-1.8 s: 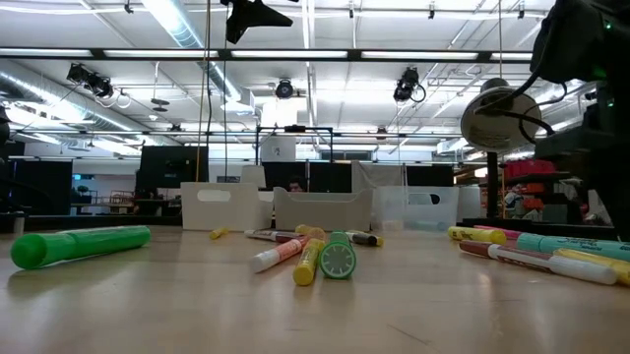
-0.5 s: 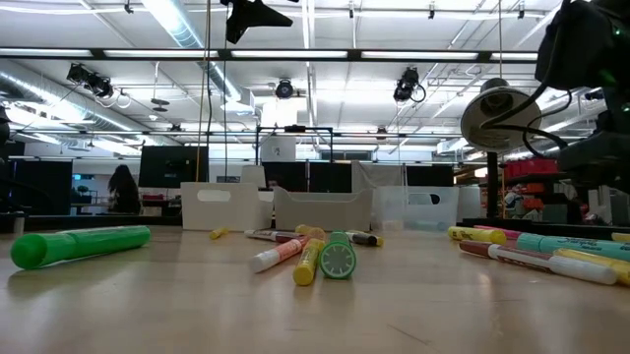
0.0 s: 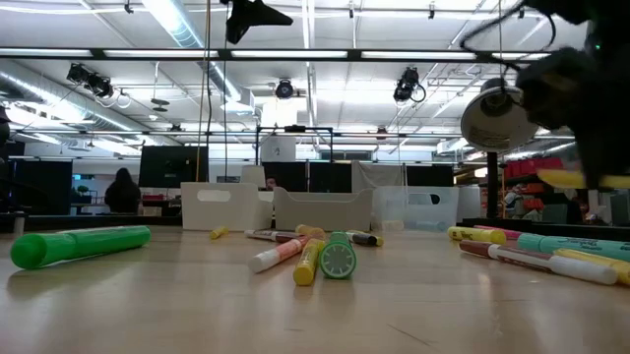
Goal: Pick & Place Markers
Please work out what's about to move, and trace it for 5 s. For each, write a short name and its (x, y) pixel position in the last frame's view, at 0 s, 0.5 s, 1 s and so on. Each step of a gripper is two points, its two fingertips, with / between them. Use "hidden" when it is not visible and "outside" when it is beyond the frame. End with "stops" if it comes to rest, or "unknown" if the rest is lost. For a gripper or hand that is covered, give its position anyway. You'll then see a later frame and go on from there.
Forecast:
slim yellow highlighter: (589, 180) hidden hidden (333, 8) hidden hidden hidden hidden hidden hidden hidden
robot's left gripper: (291, 22)/outside (319, 12)/outside (344, 12)/outside (326, 28)/(327, 24) (222, 153)/(225, 152) (216, 196)/(221, 194) (217, 190)/(232, 182) (238, 130)/(249, 120) (256, 117)/(265, 106) (258, 114)/(265, 101) (259, 113)/(267, 100)
robot's right gripper: (590, 184)/(593, 186) outside outside outside (373, 7)/(379, 24) outside/(378, 16) (383, 10)/(388, 26) outside outside outside outside

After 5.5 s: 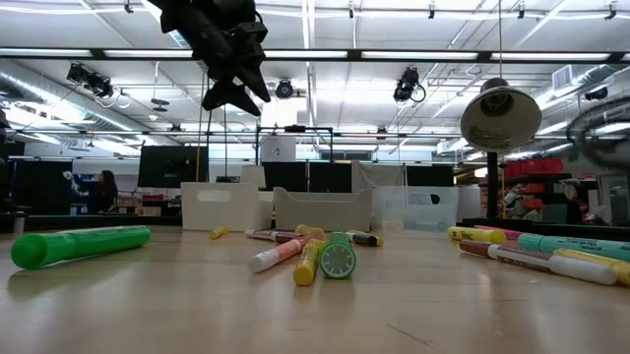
white marker with pink-red cap: hidden hidden hidden hidden (571, 199) (411, 92) (317, 119) (316, 187) hidden hidden hidden
robot's left gripper: (259, 114)/(267, 100) (258, 114)/(267, 101) (263, 108)/(271, 93) (265, 105)/(273, 90) (261, 96)/(269, 80) (245, 59)/(251, 41) (227, 46)/(233, 29) (224, 55)/(233, 39) (222, 59)/(233, 44) (217, 63)/(227, 49) (216, 62)/(223, 50)
robot's right gripper: outside outside outside outside outside (429, 74)/(430, 76) (321, 121)/(322, 122) (330, 197)/(330, 197) (342, 210)/(345, 210) (329, 166)/(337, 170) (326, 120)/(336, 126)

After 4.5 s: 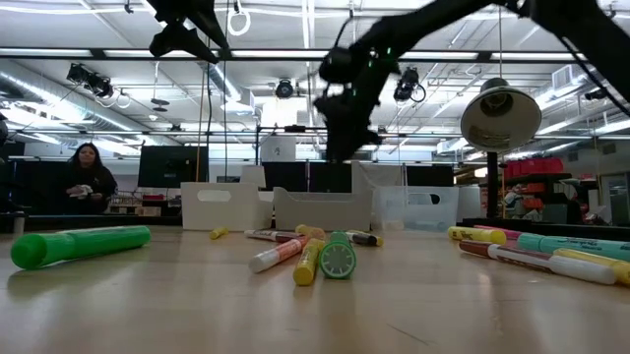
thick yellow marker: (476, 235) (476, 235) (476, 235) (477, 236) (430, 174) (385, 154) (398, 196) (400, 219) (400, 225) stops
robot's left gripper: (216, 63)/(226, 50) (216, 62)/(223, 49) (218, 60)/(223, 47) (220, 59)/(228, 45) (222, 59)/(231, 46) (228, 54)/(238, 41) (229, 53)/(239, 40) (231, 51)/(241, 37) (228, 54)/(238, 41) (150, 107)/(166, 99) (92, 194)/(127, 184)
robot's right gripper: (327, 159)/(335, 164) (332, 122)/(343, 129) (462, 185)/(495, 188) (487, 254)/(504, 255) (449, 183)/(453, 185) (383, 155)/(387, 156) (403, 202)/(408, 203) (399, 206)/(411, 207) (377, 163)/(393, 169) (341, 100)/(351, 109) (353, 107)/(362, 113)

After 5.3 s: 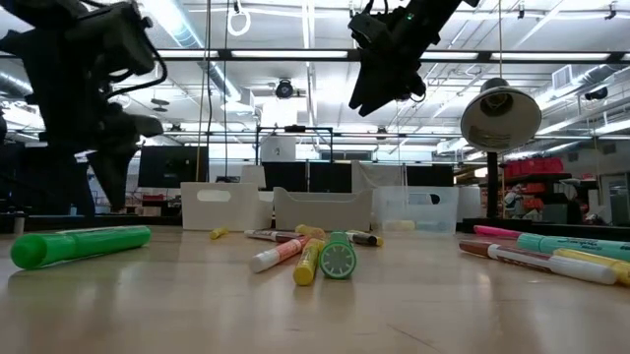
white marker with dark cap: hidden hidden (106, 232) (160, 171) (213, 111) (256, 62) (256, 67) (312, 132) (332, 190) hidden hidden
robot's left gripper: (94, 214)/(120, 208) (103, 237)/(118, 232) (102, 238)/(105, 237) (214, 112)/(216, 109) (262, 61)/(263, 57) (265, 65)/(266, 61) (264, 69)/(266, 62) (234, 108)/(245, 85) (236, 105)/(246, 82) (238, 109)/(248, 87) (239, 108)/(250, 87)
robot's right gripper: (353, 107)/(362, 113) (353, 107)/(361, 113) (349, 84)/(357, 92) (333, 48)/(339, 66) (290, 20)/(294, 66) (286, 35)/(289, 61) (286, 50)/(287, 54) (339, 111)/(341, 113) (343, 178)/(344, 179) (338, 199)/(343, 202) (338, 165)/(343, 168)

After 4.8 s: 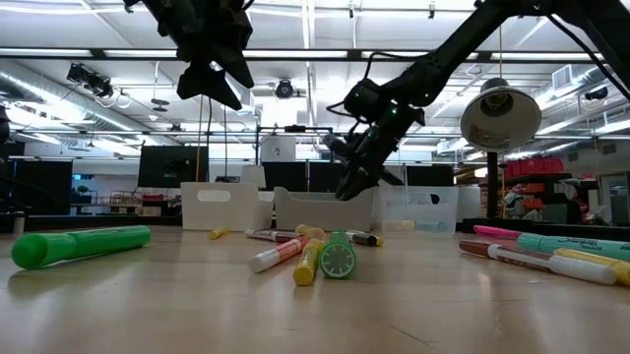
slim pink highlighter: (508, 234) (508, 234) (508, 234) (512, 235) (505, 236) (495, 237) (484, 238) (482, 238) (481, 239) (425, 143) (367, 25)
robot's left gripper: (239, 108)/(250, 87) (239, 108)/(250, 87) (239, 109)/(250, 88) (239, 109)/(250, 88) (240, 108)/(251, 87) (239, 108)/(251, 87) (239, 108)/(251, 87) (239, 108)/(251, 87) (241, 107)/(252, 86) (275, 77)/(283, 51) (316, 11)/outside
robot's right gripper: (337, 195)/(342, 198) (366, 119)/(368, 121) (510, 172)/(516, 174) (518, 232)/(545, 237) (541, 247)/(546, 248) (557, 238)/(557, 238) (544, 226)/(544, 226) (489, 224)/(493, 228) (510, 256)/(510, 256) (423, 155)/(423, 156) outside

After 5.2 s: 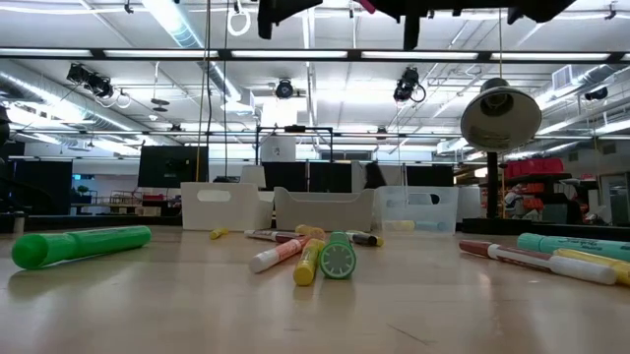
slim pink highlighter: (360, 1) (360, 1) (359, 1) (359, 1) (346, 3) (270, 91) hidden hidden hidden hidden hidden
robot's left gripper: outside outside outside outside outside (263, 85)/(266, 83) (238, 184)/(242, 183) (233, 205)/(237, 204) (227, 190)/(240, 187) (217, 116)/(228, 108) (214, 94)/(223, 83)
robot's right gripper: outside outside outside outside outside outside/(347, 17) (346, 4)/(350, 21) (346, 5)/(349, 19) outside/(350, 11) outside/(357, 8) (466, 60)/(479, 89)

